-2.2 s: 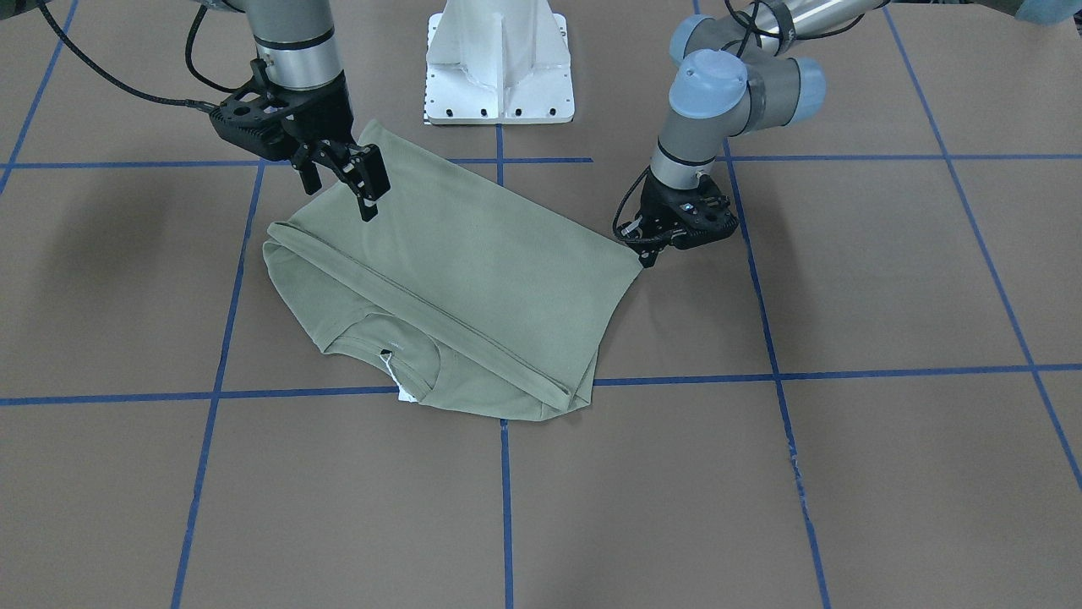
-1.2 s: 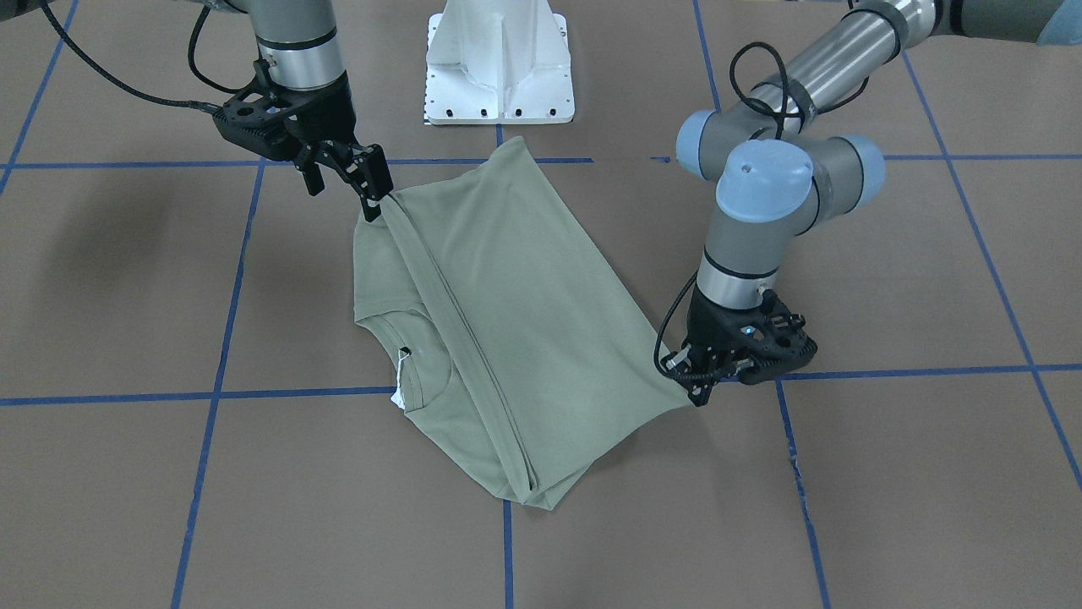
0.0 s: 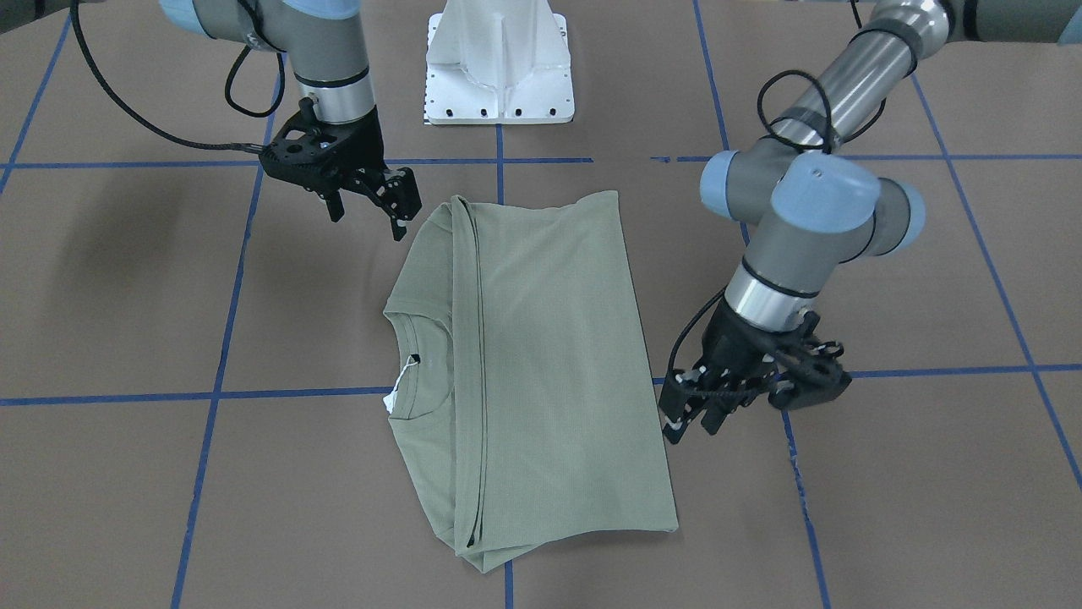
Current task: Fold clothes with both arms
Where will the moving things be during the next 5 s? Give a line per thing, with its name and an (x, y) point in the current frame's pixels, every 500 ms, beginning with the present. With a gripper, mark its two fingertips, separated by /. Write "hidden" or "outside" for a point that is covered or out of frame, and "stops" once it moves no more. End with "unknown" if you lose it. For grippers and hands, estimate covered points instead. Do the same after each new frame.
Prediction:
robot's left gripper: (704, 440)/(668, 449) (719, 382)/(685, 387) (723, 385)/(690, 390) (725, 384)/(693, 390) (717, 380)/(684, 385) (716, 380)/(684, 384) (714, 379)/(681, 382) (709, 373)/(677, 375) (705, 365)/(672, 366) (703, 356)/(671, 357) (703, 355)/(671, 356)
robot's right gripper: (398, 237)/(341, 220) (453, 225)/(393, 226) (492, 225)/(434, 230) (487, 227)/(432, 235) (486, 219)/(433, 229) (476, 220)/(424, 230) (411, 226)/(358, 237) (380, 206)/(325, 219) (436, 266)/(379, 281) (469, 326)/(412, 340) (410, 364)/(349, 381)

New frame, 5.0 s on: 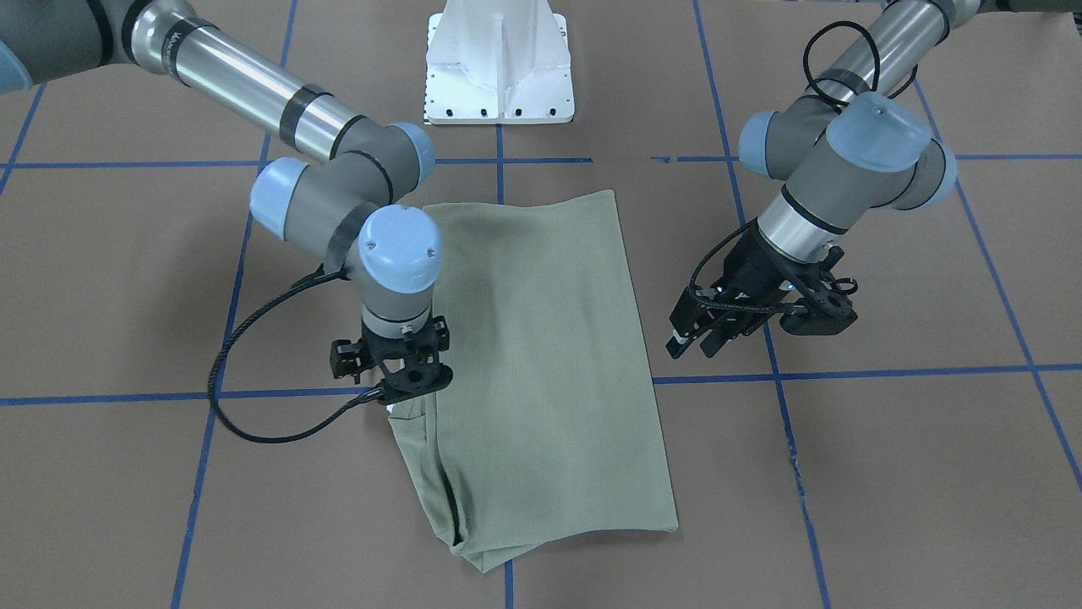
robot's left gripper: (703, 355)/(671, 356) (702, 352)/(670, 352) (696, 339)/(664, 339) (692, 333)/(660, 331) (693, 334)/(661, 332) (693, 333)/(660, 332) (694, 333)/(661, 332) (675, 326)/(644, 327) (607, 255)/(581, 257) (621, 214)/(597, 218) (619, 199)/(596, 205)
robot's right gripper: (422, 360)/(362, 376) (361, 381)/(296, 401) (417, 344)/(352, 346) (458, 258)/(406, 242) (457, 241)/(419, 222) (446, 242)/(413, 223) (434, 238)/(427, 234) (437, 224)/(435, 223) (431, 215)/(429, 214) stops

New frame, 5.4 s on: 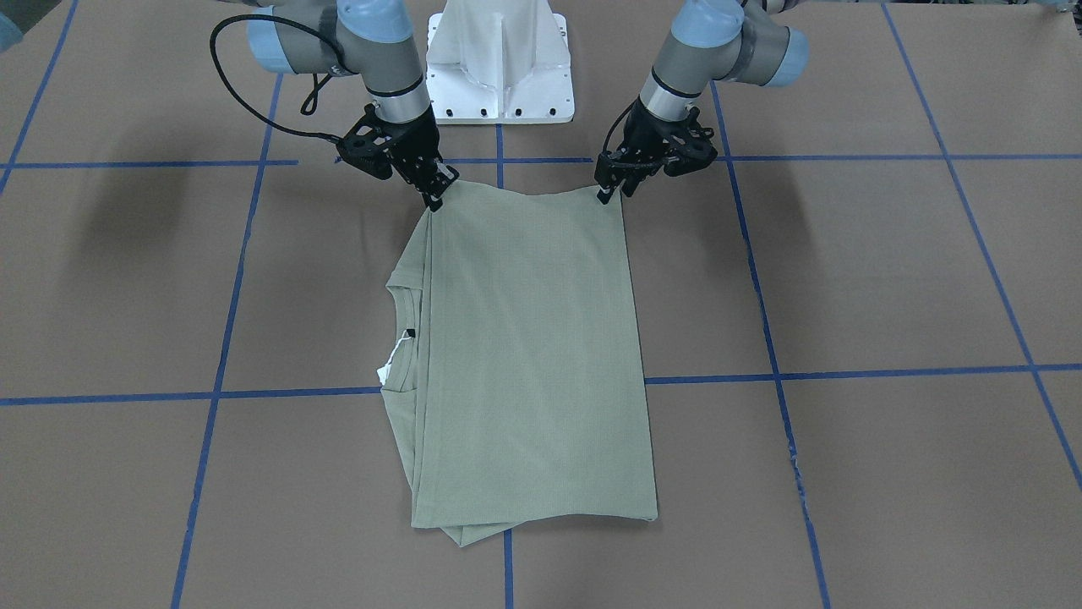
robot's left gripper: (622, 197)/(599, 203) (614, 198)/(603, 201) (600, 183)/(599, 183) (574, 113)/(573, 113) (588, 179)/(587, 179) (624, 279)/(623, 279) (643, 366)/(642, 367) (710, 466)/(686, 474) (738, 447)/(712, 451) (862, 412)/(831, 404) (1050, 382)/(1013, 373)
robot's right gripper: (437, 209)/(435, 208) (439, 208)/(437, 207) (438, 204)/(436, 203) (422, 162)/(420, 161) (410, 241)/(408, 240) (427, 362)/(425, 360) (431, 418)/(429, 416) (413, 505)/(376, 477) (349, 503)/(295, 475) (160, 472)/(97, 462) outside

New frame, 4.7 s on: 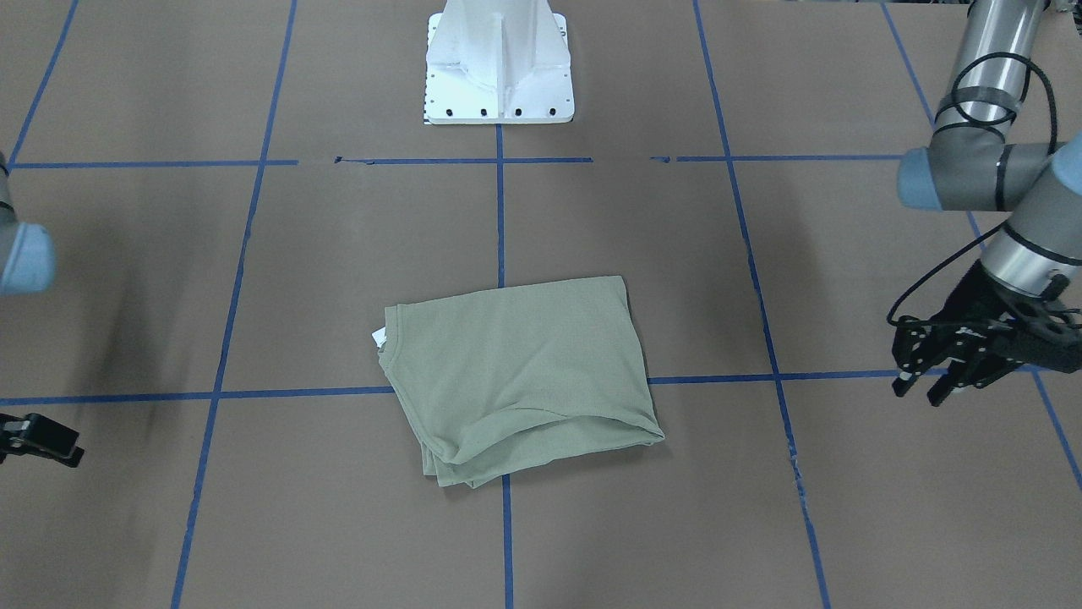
robot's left gripper: (925, 404)/(892, 395) outside/(1075, 347) outside outside outside outside outside outside outside stops
robot's right gripper: (83, 459)/(16, 455) outside outside outside outside outside stops

